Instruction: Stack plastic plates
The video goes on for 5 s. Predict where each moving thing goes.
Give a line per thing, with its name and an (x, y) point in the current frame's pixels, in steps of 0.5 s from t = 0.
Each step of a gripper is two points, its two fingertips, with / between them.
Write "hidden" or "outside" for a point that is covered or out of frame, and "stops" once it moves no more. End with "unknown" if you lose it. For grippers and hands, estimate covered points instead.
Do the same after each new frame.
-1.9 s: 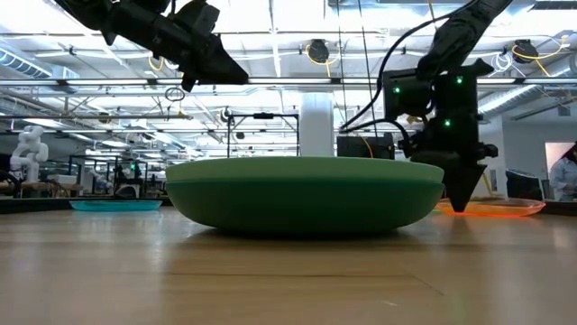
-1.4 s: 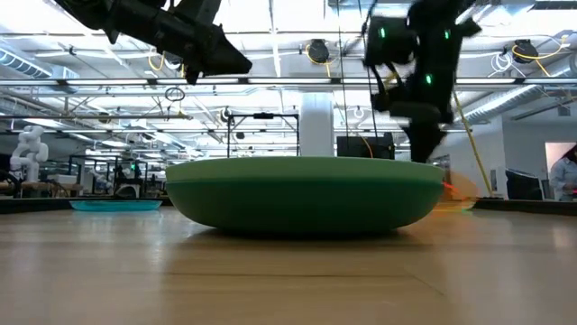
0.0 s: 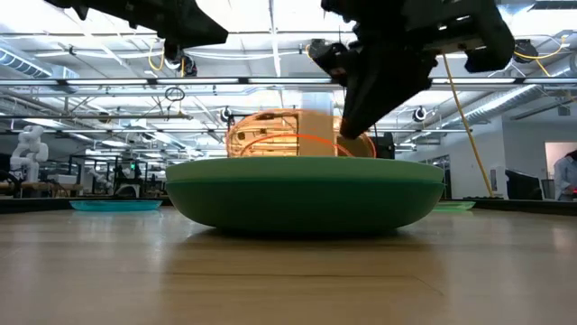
robot's left gripper: (226, 39)/(228, 34) (226, 39)/(228, 35) (225, 47)/(226, 42) (222, 88)/(226, 84) (228, 118)/(232, 115) (229, 120)/(232, 118) (224, 122)/(227, 121) (232, 115)/(236, 114) (239, 109)/(243, 108) (241, 105)/(244, 104) (235, 94)/(239, 94)
robot's right gripper: (347, 134)/(347, 134) (355, 145)/(346, 145) (381, 146)/(369, 146) (366, 110)/(362, 109) (346, 83)/(345, 83) (353, 99)/(352, 99) (392, 145)/(392, 145) (415, 168)/(415, 168) (406, 190)/(415, 191) (402, 192)/(413, 192) (408, 213)/(418, 211)

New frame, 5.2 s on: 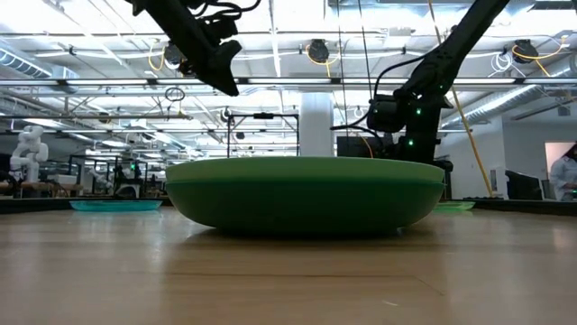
translucent lime green plate: (435, 206) (431, 202) (428, 198) hidden hidden hidden (344, 154) (297, 110) (287, 95) (287, 148) hidden
robot's left gripper: (233, 94)/(237, 94) (231, 95)/(234, 95) (230, 95)/(234, 96) (229, 96)/(233, 97) (230, 95)/(233, 96) (209, 86)/(213, 87) (178, 54)/(182, 54) (174, 43)/(177, 42) (175, 37)/(177, 34) (171, 34)/(173, 30) (171, 33)/(173, 29)
robot's right gripper: (408, 212)/(416, 209) (409, 211)/(412, 210) (411, 211)/(411, 210) (406, 207)/(407, 207) (390, 191)/(390, 191) (377, 177)/(377, 177) (333, 137)/(333, 137) (308, 85)/(308, 85) (311, 49)/(311, 49) (314, 111)/(312, 113) (329, 118)/(321, 125)

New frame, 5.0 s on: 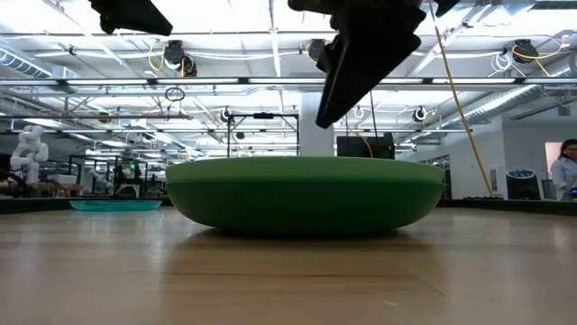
robot's left gripper: (171, 33)/(173, 29) (186, 45)/(189, 42) (201, 88)/(204, 87) (196, 105)/(200, 106) (207, 114)/(210, 113) (220, 163)/(224, 162) (221, 180)/(225, 180) (213, 179)/(220, 179) (210, 196)/(219, 196) (211, 205)/(219, 205) (216, 205)/(219, 205)
robot's right gripper: (329, 118)/(321, 125) (337, 119)/(328, 119) (320, 104)/(317, 102) (289, 105)/(293, 106) (287, 107)/(291, 107) (337, 101)/(338, 102) (355, 98)/(356, 99) (361, 103)/(361, 103) stops

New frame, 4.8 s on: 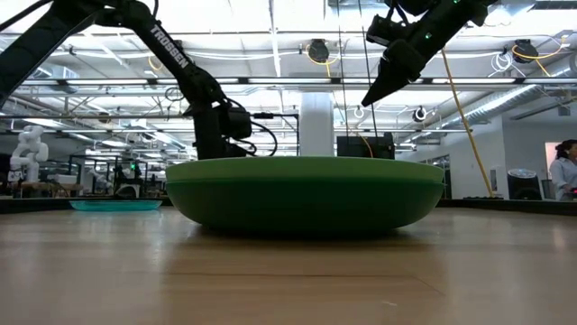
translucent pink plate: hidden hidden hidden (254, 127) (278, 101) (287, 125) (296, 149) (290, 153) hidden hidden hidden
robot's left gripper: (215, 205)/(220, 205) (218, 204)/(218, 204) (221, 181)/(221, 181) (231, 108)/(231, 108) (259, 93)/(259, 93) (270, 132)/(270, 132) (267, 135)/(267, 135) (263, 138)/(264, 138) (253, 143)/(257, 141) (228, 147)/(230, 147) (284, 125)/(285, 124)
robot's right gripper: (362, 104)/(362, 104) (362, 104)/(362, 104) (365, 107)/(365, 107) (369, 110)/(368, 110) (371, 110)/(371, 112) (387, 87)/(383, 91) (392, 74)/(387, 79) stops

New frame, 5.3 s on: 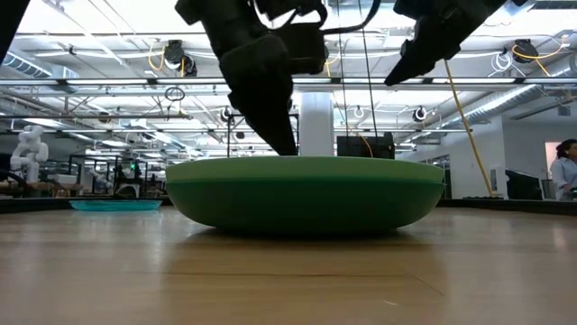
opaque light green plate: (305, 186) (305, 186) (305, 186) (305, 186) (305, 186) (305, 186) (305, 186) (275, 188) (259, 189) stops
opaque dark green plate: (306, 205) (306, 205) (306, 205) (306, 205) (306, 205) (306, 205) (306, 205) (275, 204) (259, 203) stops
robot's left gripper: (294, 159)/(294, 158) (303, 165)/(303, 162) (307, 175)/(308, 172) (311, 169)/(312, 163) (272, 104)/(266, 98) (224, 140)/(214, 136) (181, 127)/(173, 125) (176, 159)/(176, 159) (211, 132)/(210, 132) (244, 156)/(244, 157) (248, 179)/(248, 179)
robot's right gripper: (389, 76)/(385, 81) (373, 87)/(369, 91) (374, 88)/(370, 92) (374, 88)/(370, 92) (378, 76)/(371, 83) (486, 96)/(472, 105) (476, 177)/(476, 177) (401, 172)/(401, 172) (384, 194)/(384, 194) (388, 206)/(388, 206) (386, 206)/(386, 206)

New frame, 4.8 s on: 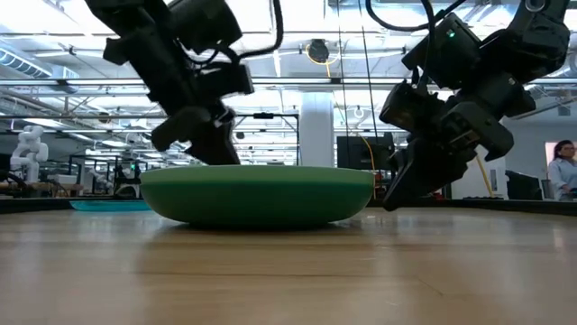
translucent blue plate: (115, 205) (115, 205) (115, 205) (115, 205) (115, 205) (115, 205) (115, 205) (115, 205) (120, 204) (132, 201) (132, 204)
robot's left gripper: (244, 177)/(244, 177) (248, 178)/(248, 178) (217, 142)/(217, 142) (156, 183)/(156, 183) (150, 188)/(153, 190) (150, 196)/(157, 199) (153, 196)/(160, 199) (151, 206)/(158, 211) (153, 206)/(159, 211) (157, 207)/(158, 209) (158, 201)/(159, 202)
robot's right gripper: (386, 206)/(386, 206) (384, 203)/(384, 203) (385, 198)/(385, 198) (375, 154)/(375, 154) stops

